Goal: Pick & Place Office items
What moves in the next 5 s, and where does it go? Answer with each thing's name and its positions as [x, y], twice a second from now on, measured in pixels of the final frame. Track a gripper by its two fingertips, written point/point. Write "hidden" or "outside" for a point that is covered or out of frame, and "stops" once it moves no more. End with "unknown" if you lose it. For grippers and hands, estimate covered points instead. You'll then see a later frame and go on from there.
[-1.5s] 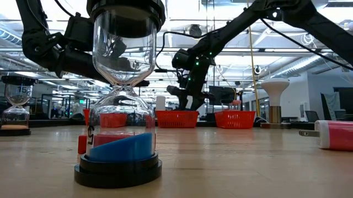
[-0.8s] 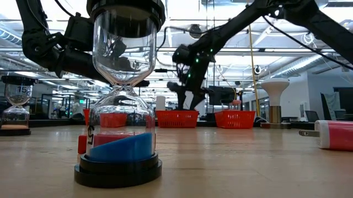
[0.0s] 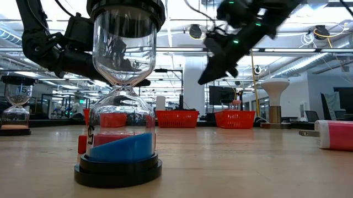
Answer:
robot's left gripper: [151, 83]/[151, 83] [155, 77]/[155, 76] [165, 67]/[166, 66] [176, 61]/[176, 60] [172, 67]/[172, 66] [175, 94]/[175, 93] [182, 73]/[183, 72] stops
robot's right gripper: [198, 83]/[198, 83] [218, 75]/[218, 75] [236, 67]/[236, 67] [235, 79]/[235, 79] [229, 80]/[229, 80] [234, 67]/[234, 67] [273, 75]/[273, 75] [327, 55]/[327, 55] outside outside outside

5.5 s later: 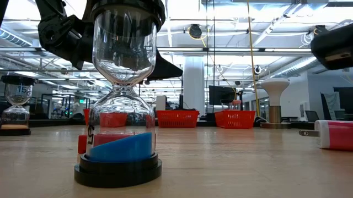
small black box: hidden hidden hidden hidden [351, 107] hidden hidden [159, 82] [130, 101] [125, 111] [124, 115]
robot's left gripper: [183, 73]/[183, 72] [183, 73]/[183, 72] [182, 74]/[183, 73] [183, 73]/[183, 72] [183, 68]/[183, 67] [178, 68]/[178, 67] [162, 58]/[162, 56] [126, 68]/[126, 67] [115, 106]/[115, 105] [116, 111]/[117, 110] [116, 110]/[117, 109]
robot's right gripper: outside outside outside outside outside outside [333, 39]/[296, 52] [155, 71]/[157, 74] [127, 94]/[130, 97] [124, 103]/[127, 105] [123, 106]/[126, 108]

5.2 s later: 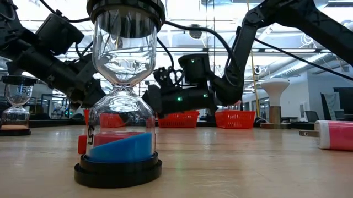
small black box: [124, 117] [124, 118] [124, 118] [123, 118] [122, 118] [116, 121] [112, 123] [112, 123] [112, 123] [111, 123] [107, 123]
robot's left gripper: [117, 109]/[118, 108] [115, 113]/[115, 112] [116, 111]/[117, 110] [117, 109]/[119, 107] [118, 109]/[118, 108] [112, 110]/[112, 110] [112, 97]/[114, 96] [109, 86]/[117, 79] [103, 109]/[112, 107] [107, 118]/[112, 118] [108, 115]/[111, 114]
robot's right gripper: [121, 106]/[124, 108] [121, 110]/[124, 112] [121, 111]/[124, 113] [119, 111]/[123, 112] [118, 110]/[122, 111] [117, 116]/[124, 119] [127, 111]/[132, 114] [196, 101]/[196, 101] [217, 82]/[217, 82] stops

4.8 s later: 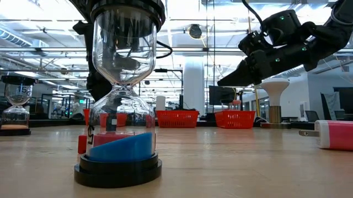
small black box: [111, 123] [102, 123] [98, 122] [95, 122] [96, 122] [99, 122] [101, 122] [103, 121] stops
robot's left gripper: [107, 118]/[110, 118] [107, 98]/[110, 97] [98, 87]/[99, 87] [92, 106]/[87, 108] [95, 114]/[89, 117] [96, 117]/[93, 119] [98, 116]/[95, 119] [101, 118]/[99, 120] stops

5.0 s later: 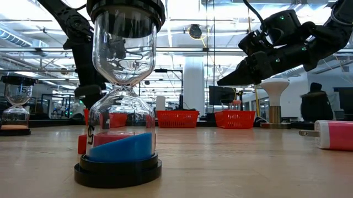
hourglass with orange sand: [17, 106] [17, 106] [17, 106] [17, 106] [17, 106] [17, 106] [17, 106] [17, 106] [17, 106] [17, 106] [70, 96]
small black box: [105, 121] [109, 114] [113, 107] [114, 105] [115, 106] hidden hidden hidden hidden hidden hidden
robot's left gripper: [101, 119]/[100, 121] [113, 93]/[115, 93] [110, 107]/[113, 108] [109, 111]/[112, 112] [113, 103]/[116, 103] [115, 85]/[115, 85] [79, 81]/[81, 79] [39, 71]/[42, 62] [11, 72]/[19, 70] [3, 91]/[9, 92] [61, 74]/[65, 67]

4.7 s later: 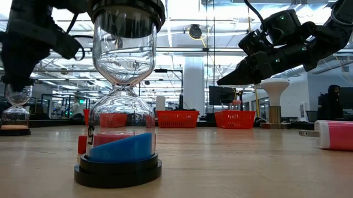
hourglass with orange sand: [17, 106] [105, 89] [165, 99] [175, 110] [179, 111] stops
robot's left gripper: [5, 91]/[10, 91] [105, 61]/[110, 54] [162, 92]/[163, 90] [174, 102]/[175, 101] [172, 96]/[174, 96] [158, 86]/[159, 83] [148, 74]/[148, 74] [144, 76]/[144, 76] stops
robot's right gripper: [217, 82]/[217, 82] [217, 81]/[217, 81] [217, 82]/[217, 82] [217, 82]/[217, 82] [217, 82]/[217, 82] [217, 82]/[217, 82] [209, 78]/[209, 78] [196, 74]/[199, 78] [173, 82]/[183, 88] [172, 98]/[182, 99] [171, 99]/[177, 100]

